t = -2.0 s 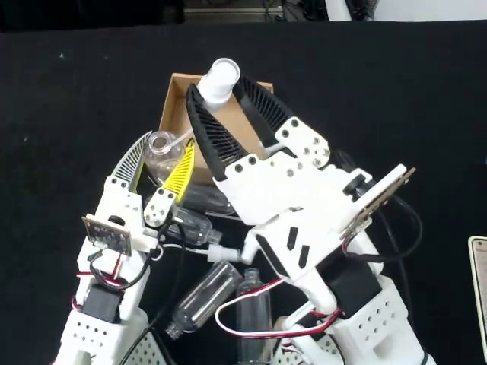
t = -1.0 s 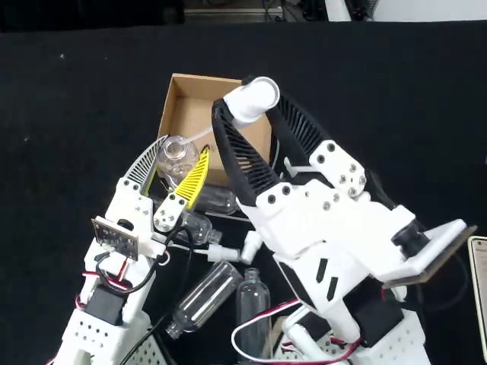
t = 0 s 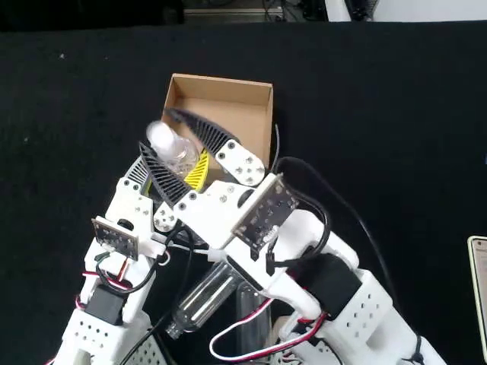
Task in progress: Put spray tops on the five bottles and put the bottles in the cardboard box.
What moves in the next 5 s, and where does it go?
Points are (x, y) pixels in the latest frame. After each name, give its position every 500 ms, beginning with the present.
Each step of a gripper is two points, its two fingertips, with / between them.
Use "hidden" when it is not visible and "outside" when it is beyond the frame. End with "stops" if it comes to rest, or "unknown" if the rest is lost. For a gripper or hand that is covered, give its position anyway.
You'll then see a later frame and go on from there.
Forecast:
cardboard box: (216, 129) (216, 129) (216, 129) (216, 129) (214, 129) (211, 136) stops
clear plastic bottle: (178, 163) (178, 163) (178, 163) (178, 163) (178, 163) (178, 163) (178, 163) (167, 157) (138, 141) (155, 103) (167, 101)
white spray top: (166, 141) (170, 146) (174, 150) (174, 150) (174, 150) (174, 150) (174, 150) (161, 145) (128, 135) (151, 81) (165, 72)
clear plastic bottle: (180, 223) (180, 223) (180, 223) (180, 223) (180, 223) (177, 232) stops
left gripper: (167, 135)/(207, 147) (167, 135)/(207, 147) (167, 135)/(207, 147) (167, 135)/(207, 147) (167, 135)/(207, 147) (167, 135)/(207, 147) (167, 135)/(207, 147) (154, 130)/(195, 139) (119, 118)/(164, 121) (140, 79)/(179, 81) (154, 75)/(189, 78)
right gripper: (140, 142)/(165, 109) (213, 141)/(244, 120) (285, 139)/(323, 131) (271, 151)/(294, 148) (266, 158)/(283, 154) (262, 160)/(277, 154) (266, 158)/(280, 152) (285, 157)/(300, 153) (315, 163)/(332, 163) stops

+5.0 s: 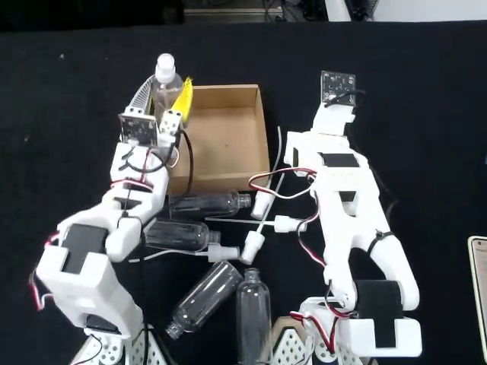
white spray top: (165, 72) (153, 72) (158, 75) (161, 76) (162, 78) (163, 78) (163, 78) (163, 78) (163, 78) (163, 78) (164, 74)
clear plastic bottle: (176, 235) (176, 235) (176, 235) (176, 235) (176, 235) (176, 235) (176, 235) (176, 235) (180, 235) (179, 234) (150, 241)
left gripper: (154, 75)/(189, 78) (146, 81)/(178, 80) (150, 83)/(184, 83) (147, 80)/(190, 82) (143, 76)/(196, 79) (134, 121)/(187, 125) (122, 182)/(172, 189) (156, 213)/(174, 263) (161, 215)/(175, 259) (161, 221)/(167, 252) (130, 227)/(137, 259)

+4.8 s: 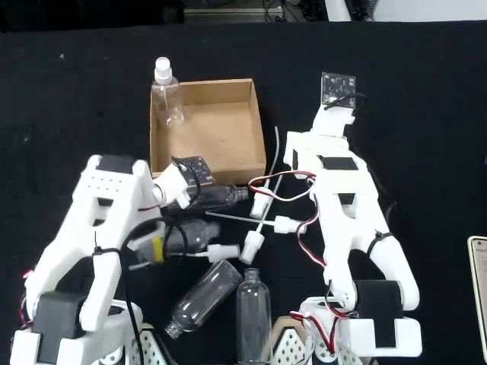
clear plastic bottle: (174, 240) (113, 244) (65, 244) (63, 244) (47, 229) (31, 214) (24, 208) (23, 207) (22, 206) (22, 222) (23, 238)
white spray top: (208, 254) (208, 264) stops
left gripper: (154, 227)/(161, 259) (94, 227)/(101, 259) (47, 237)/(72, 271) (50, 227)/(85, 265) (32, 220)/(67, 249) (13, 214)/(48, 234) (6, 208)/(43, 224) (7, 203)/(45, 219) (8, 198)/(48, 214) (8, 213)/(46, 229) (9, 228)/(44, 243)

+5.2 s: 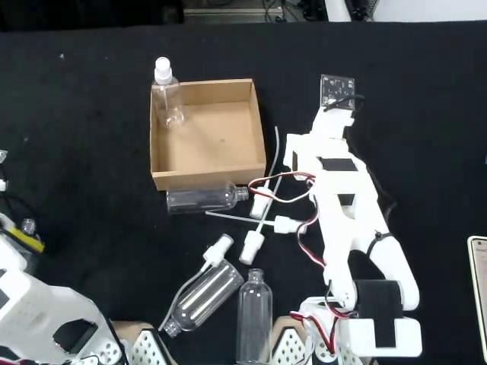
clear plastic bottle: (23, 245) (24, 246) (17, 225) (21, 211) (43, 208) (65, 204) (78, 202) stops
white spray top: (274, 224) (274, 224) (274, 224) (274, 224) (274, 224) (274, 224) (273, 224) (272, 226) (298, 223) (342, 216) (387, 210)
left gripper: (9, 234)/(43, 249) (11, 242)/(49, 259) (4, 221)/(38, 227) (7, 206)/(39, 203) (26, 200)/(55, 191) (44, 194)/(72, 180) (55, 190)/(82, 172) stops
right gripper: (315, 167)/(332, 167) (315, 167)/(332, 167) (315, 167)/(332, 167) (311, 175)/(329, 172) (302, 198)/(322, 185) (292, 220)/(315, 199) (285, 235)/(306, 210) (284, 239)/(295, 217) (305, 235)/(315, 221) (340, 225)/(355, 221) (376, 216)/(396, 221)

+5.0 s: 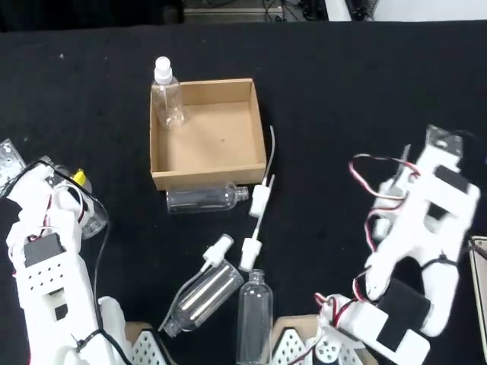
white spray top: (387, 210) (386, 207) (386, 205) (384, 206) (380, 208) (376, 210) (374, 209) (372, 208) (368, 207) (364, 217) (363, 223)
right gripper: (376, 216)/(396, 221) (376, 214)/(397, 219) (376, 214)/(397, 215) (374, 215)/(395, 211) (371, 216)/(390, 207) (369, 217)/(386, 204) (367, 216)/(384, 203) (365, 216)/(381, 202) (361, 215)/(377, 201) (361, 222)/(374, 205) (358, 227)/(371, 210)

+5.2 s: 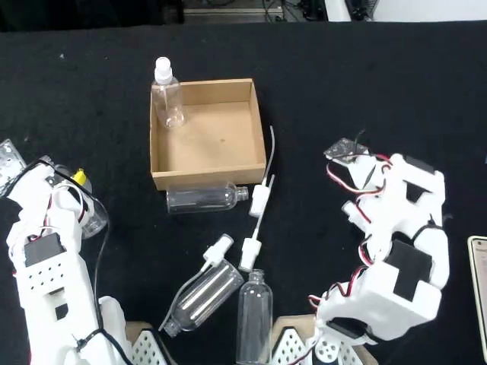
clear plastic bottle: (77, 201) (77, 201) (77, 201) (77, 201) (81, 200) (99, 194) (97, 180) (79, 166) (94, 158) (134, 152) (157, 156)
white spray top: (363, 223) (378, 212) (395, 218) (394, 215) (399, 215) hidden (264, 91) (234, 75) (229, 73) (225, 73) (185, 66)
left gripper: (54, 189)/(81, 170) (54, 189)/(81, 170) (54, 189)/(81, 170) (54, 189)/(81, 170) (58, 187)/(86, 170) (76, 181)/(109, 168) (75, 166)/(112, 157) (55, 152)/(95, 141) (70, 141)/(113, 134) (114, 129)/(158, 133) (142, 134)/(185, 145)
right gripper: (356, 227)/(370, 211) (371, 217)/(387, 205) (388, 223)/(405, 212) (388, 221)/(404, 209) (387, 208)/(406, 198) (342, 142)/(369, 137) (245, 92)/(273, 80) (213, 72)/(242, 60) (207, 70)/(240, 54) (199, 71)/(240, 50) (157, 67)/(202, 42)

